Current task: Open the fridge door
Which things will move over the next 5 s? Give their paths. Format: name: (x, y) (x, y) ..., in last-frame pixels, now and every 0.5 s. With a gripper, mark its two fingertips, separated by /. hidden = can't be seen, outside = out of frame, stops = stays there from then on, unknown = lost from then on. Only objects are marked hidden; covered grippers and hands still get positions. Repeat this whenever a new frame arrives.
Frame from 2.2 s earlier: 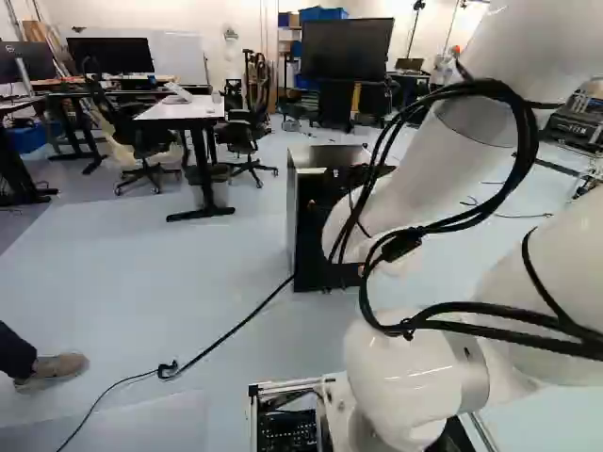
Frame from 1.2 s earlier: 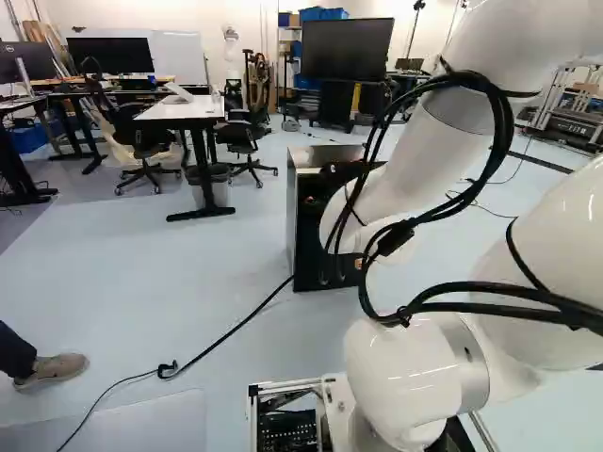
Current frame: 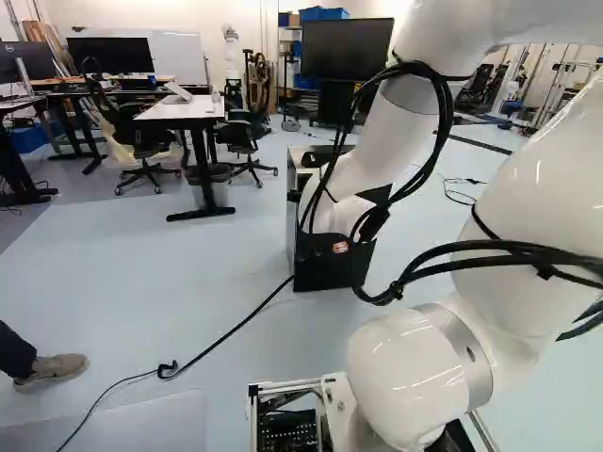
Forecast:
robot gripper: (290, 194)/(342, 196) (283, 190)/(335, 194) (277, 187)/(328, 193) (274, 186)/(323, 194) (273, 185)/(317, 197) (273, 185)/(311, 201) (274, 184)/(307, 205) (276, 184)/(303, 205) (281, 181)/(302, 202) (286, 177)/(304, 199) (293, 176)/(309, 197)

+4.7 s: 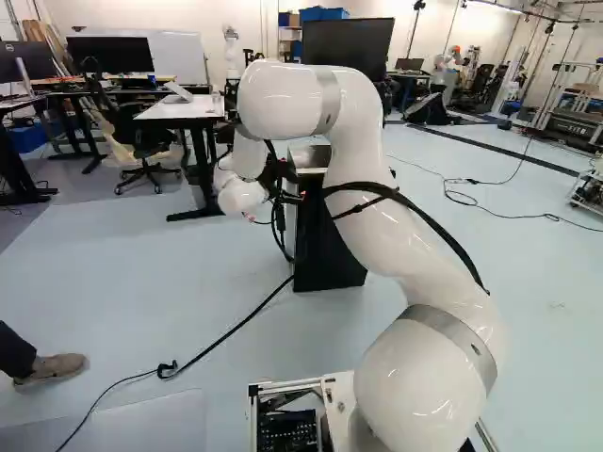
robot gripper: (288, 176)/(305, 198) (296, 175)/(312, 196) (298, 175)/(314, 194) (301, 174)/(316, 193) (303, 174)/(318, 193) (305, 173)/(320, 192) (307, 173)/(322, 192) (309, 173)/(324, 192) (308, 174)/(324, 193) (306, 174)/(321, 194) (303, 175)/(318, 196)

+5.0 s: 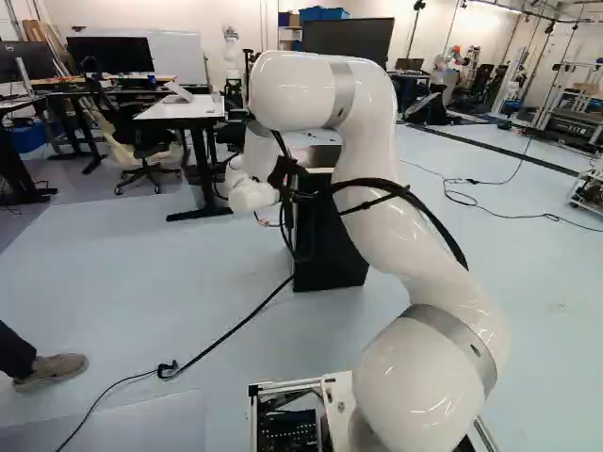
black mini fridge door: (337, 231) (337, 231) (337, 231) (340, 237) (344, 243) (349, 248) (354, 251) (368, 259) (379, 262) (382, 262) (384, 262)
long black cord: (184, 367) (184, 367) (184, 367) (185, 367) (187, 366) (189, 365) (191, 364) (199, 363) (207, 368) stops
robot gripper: (303, 175)/(318, 196) (302, 174)/(318, 194) (306, 173)/(321, 192) (316, 178)/(329, 199) (326, 185)/(338, 207) (340, 196)/(351, 221) (358, 207)/(366, 235) (377, 219)/(382, 248) (389, 224)/(394, 255) (394, 221)/(400, 252) (400, 218)/(406, 248)

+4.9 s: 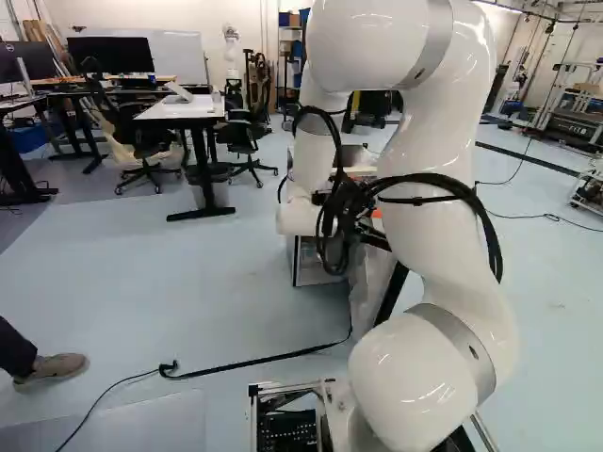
black mini fridge door: (383, 262) (388, 262) (395, 263) (405, 263) (412, 262) (414, 262) (412, 262) (407, 262) stops
long black cord: (209, 370) (210, 371) (213, 371) (217, 373) (221, 376) stops
robot gripper: (399, 219)/(404, 250) (407, 214)/(412, 242) (416, 208)/(421, 235) (427, 202)/(431, 227) (437, 196)/(442, 220) (441, 195)/(446, 219) (438, 199)/(441, 224) (429, 209)/(429, 236) (421, 218)/(418, 248) (415, 222)/(412, 252) (409, 222)/(408, 252)

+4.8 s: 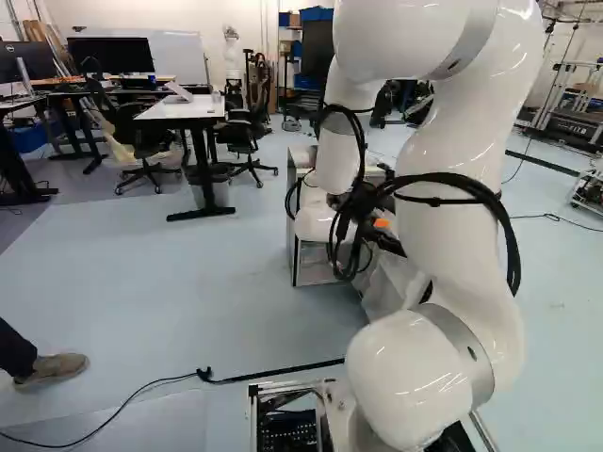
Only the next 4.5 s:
robot gripper: (412, 224)/(409, 254) (406, 220)/(406, 249) (400, 215)/(403, 244) (392, 211)/(400, 239) (380, 205)/(398, 232) (366, 200)/(396, 223) (345, 198)/(388, 214) (325, 198)/(376, 207) (314, 200)/(367, 203) (311, 202)/(364, 203)

